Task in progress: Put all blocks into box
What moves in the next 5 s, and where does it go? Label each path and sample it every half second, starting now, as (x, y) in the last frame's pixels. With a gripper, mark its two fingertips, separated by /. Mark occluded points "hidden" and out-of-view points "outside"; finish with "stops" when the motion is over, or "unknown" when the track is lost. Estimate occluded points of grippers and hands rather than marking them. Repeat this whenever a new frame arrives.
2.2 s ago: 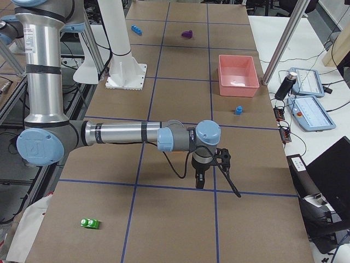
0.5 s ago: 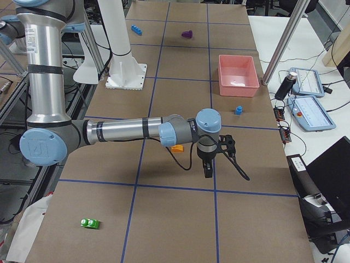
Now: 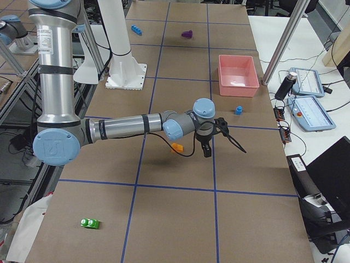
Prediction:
orange block: (177, 148) (177, 148) (178, 147) (179, 146) (192, 132) (220, 103) (237, 82) (239, 80) (239, 81) (237, 85) hidden
robot's left gripper: outside outside outside outside outside outside outside/(203, 1) outside/(203, 2) (207, 2)/(203, 6) (206, 10)/(202, 14) (199, 22)/(195, 26)
robot's right gripper: (202, 141)/(207, 156) (188, 134)/(189, 148) (179, 141)/(179, 154) (176, 147)/(176, 153) (187, 134)/(188, 139) (217, 102)/(217, 107) (238, 79)/(238, 82) (240, 75)/(241, 78) (238, 74)/(239, 81) (240, 68)/(241, 77) (236, 72)/(238, 82)

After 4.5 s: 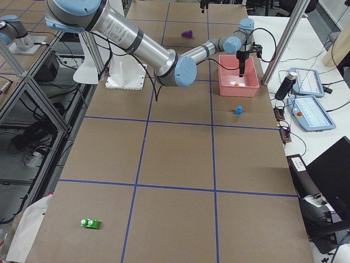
purple block: (187, 35) (187, 35) (187, 35) (187, 35) (188, 34) (195, 33) (207, 37) (225, 45) (241, 52) hidden hidden
robot's left gripper: (205, 11)/(202, 15) (198, 23)/(194, 27) (192, 28)/(187, 32) (190, 31)/(186, 35) (189, 33)/(187, 35) (194, 32)/(192, 34) (207, 34)/(207, 35) (228, 40)/(230, 41) (240, 50)/(243, 51) (234, 53)/(240, 57) (234, 52)/(239, 57)
robot's right gripper: (240, 68)/(241, 77) (235, 72)/(237, 83) (230, 86)/(233, 98) (228, 92)/(231, 104) (227, 96)/(231, 108) (230, 105)/(234, 117) (233, 109)/(237, 121) (242, 102)/(245, 114) (243, 103)/(245, 114) (239, 103)/(241, 113) (237, 105)/(238, 113)

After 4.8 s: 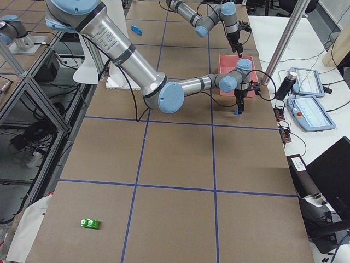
small blue block: (238, 110) (240, 110) (242, 110) (255, 91) (251, 73) (239, 74) (230, 83) (227, 83) stops
robot's left gripper: (234, 52)/(240, 57) (234, 52)/(239, 57) (233, 52)/(239, 57) (229, 52)/(233, 57) (224, 46)/(224, 52) (218, 34)/(216, 39) (200, 25)/(198, 29) (182, 23)/(178, 27) (163, 24)/(158, 28) (152, 24)/(145, 28) (143, 26)/(136, 30)
robot's right gripper: (238, 104)/(239, 113) (236, 106)/(238, 113) (238, 109)/(239, 112) (254, 91)/(254, 95) (250, 69)/(250, 73) (238, 66)/(237, 71) (230, 60)/(228, 68) (226, 63)/(224, 71) (220, 71)/(220, 81) (213, 83)/(214, 93) (213, 85)/(214, 95)

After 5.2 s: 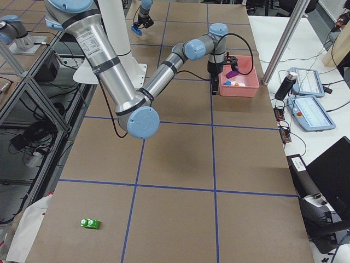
long blue block: (136, 30) (136, 30) (136, 30) (137, 30) (144, 31) (161, 34) (181, 37) (208, 42) (217, 57) (226, 72) (232, 81)
robot's left gripper: (143, 26)/(135, 31) (142, 27)/(134, 31) (140, 30)/(133, 34) (138, 32)/(135, 34) (143, 33)/(140, 34) (159, 37)/(158, 38) (183, 35)/(182, 36) (213, 37)/(214, 39) (236, 44)/(238, 46) (239, 50)/(242, 54) (232, 49)/(233, 55)
robot's right gripper: (213, 85)/(214, 95) (213, 86)/(214, 96) (213, 87)/(215, 97) (213, 86)/(215, 96) (214, 86)/(215, 96) (217, 90)/(220, 100) (217, 102)/(221, 114) (212, 118)/(216, 131) (198, 134)/(203, 148) (181, 149)/(184, 165) (149, 168)/(149, 187)

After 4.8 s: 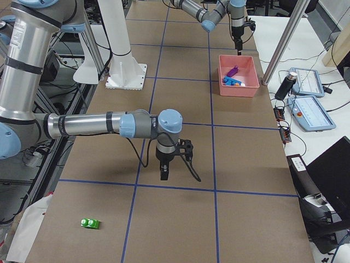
green block: (90, 224) (90, 224) (90, 224) (90, 224) (90, 224) (90, 224) (90, 224) (90, 224) (89, 225) (102, 225) (138, 209)
robot's left gripper: (236, 49)/(239, 55) (227, 47)/(226, 51) (225, 34)/(223, 38) (225, 30)/(222, 34) (224, 30)/(221, 33) (223, 28)/(220, 32) (222, 28)/(219, 32) (222, 28)/(219, 32) (221, 27)/(218, 30) (220, 26)/(217, 30) (220, 24)/(216, 28)
robot's right gripper: (164, 160)/(165, 177) (127, 178)/(124, 197) (101, 203)/(97, 224) (89, 214)/(84, 235) (87, 219)/(84, 232) (89, 217)/(85, 230) (89, 215)/(86, 229) (87, 217)/(83, 231) (85, 220)/(82, 231) (95, 222)/(93, 230) (129, 220)/(129, 227)

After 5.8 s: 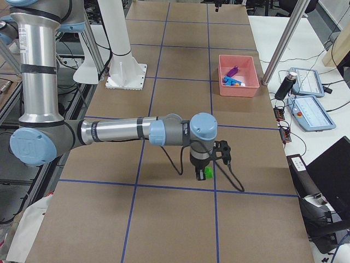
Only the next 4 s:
green block: (206, 173) (221, 131) (235, 91) (237, 81) (239, 70) (241, 66) (243, 74) (245, 82) (245, 83)
robot's left gripper: (218, 7)/(215, 11) outside/(212, 1) outside outside outside outside outside outside/(207, 2) outside/(202, 1)
robot's right gripper: (200, 168)/(201, 175) (222, 124)/(223, 130) (231, 88)/(231, 92) (242, 71)/(242, 74) (240, 66)/(239, 70) (235, 60)/(234, 64) (238, 58)/(236, 66) (247, 63)/(246, 72) (252, 82)/(254, 93)

